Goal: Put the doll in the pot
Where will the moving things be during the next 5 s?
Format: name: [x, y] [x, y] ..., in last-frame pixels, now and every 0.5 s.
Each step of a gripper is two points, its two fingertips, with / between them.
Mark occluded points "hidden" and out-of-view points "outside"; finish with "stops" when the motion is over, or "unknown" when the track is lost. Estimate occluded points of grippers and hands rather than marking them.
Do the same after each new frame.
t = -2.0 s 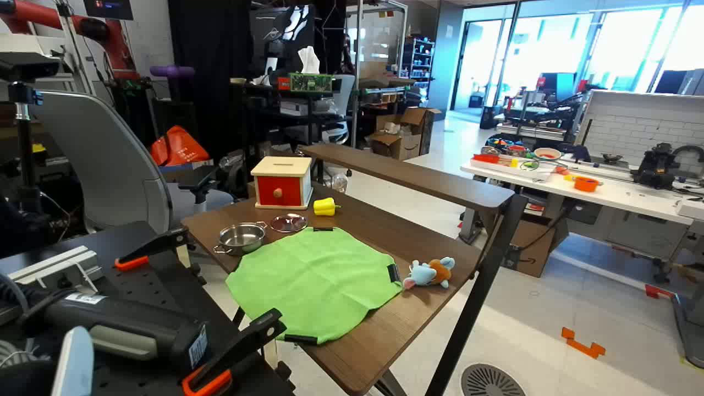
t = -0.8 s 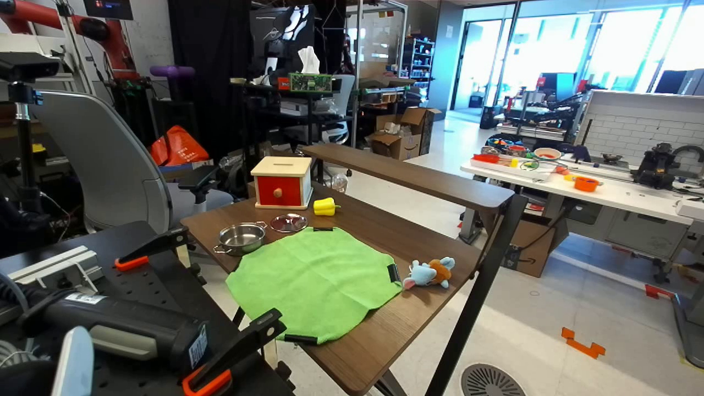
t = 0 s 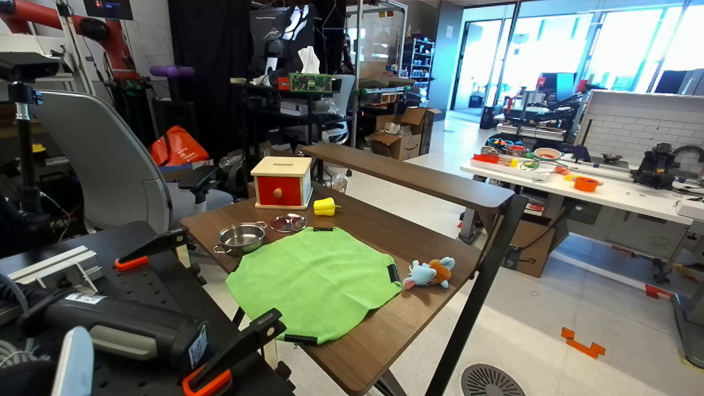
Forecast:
blue and orange plush doll: [429, 273] [429, 273] [429, 273] [429, 273] [429, 273] [429, 273] [429, 273] [429, 273] [430, 268] [429, 258] [406, 232]
gripper: outside outside outside [433, 130]/[401, 105] [448, 205]/[426, 178] [457, 220]/[435, 193] [448, 237]/[430, 210] [441, 272]/[429, 242] [437, 278]/[430, 260] [437, 271]/[435, 266] [413, 239]/[411, 236]

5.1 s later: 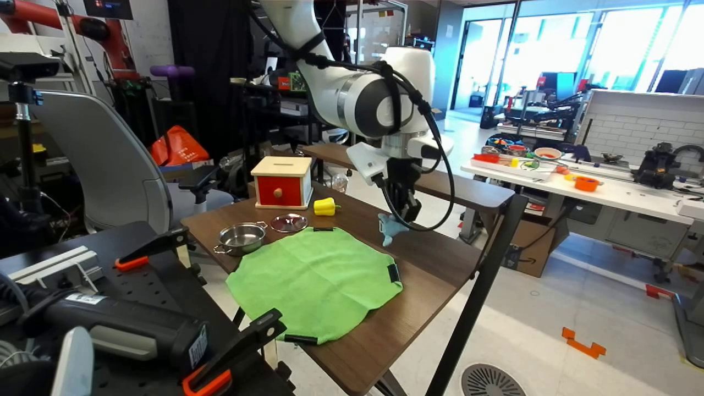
blue and orange plush doll: [397, 223] [345, 196] [296, 200] [270, 210] [253, 215] [250, 215] [253, 216] [252, 217] [250, 212] [247, 202] [242, 210]
gripper: [401, 228]/[399, 225] [350, 199]/[347, 197] [298, 205]/[295, 203] [273, 215]/[270, 213] [253, 221]/[249, 219] [252, 221]/[248, 220] [255, 227]/[252, 226] [255, 227]/[251, 226] [252, 220]/[249, 219] [251, 210]/[247, 209] [245, 218]/[241, 217]

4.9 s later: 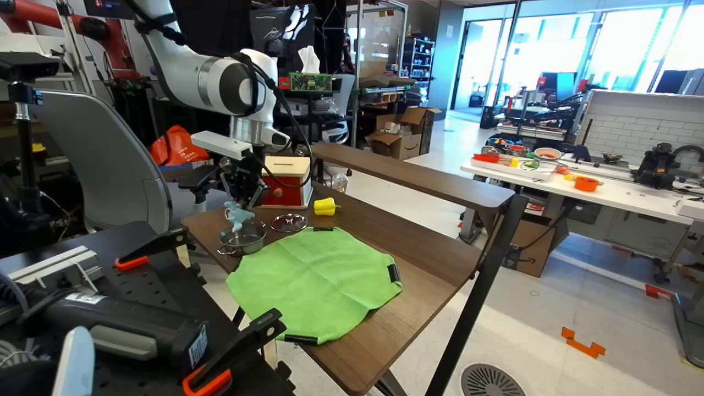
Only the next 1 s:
blue and orange plush doll: [241, 209] [247, 217] [245, 232]
gripper: [245, 217]/[242, 216] [253, 222]/[250, 221] [268, 226]/[251, 219]

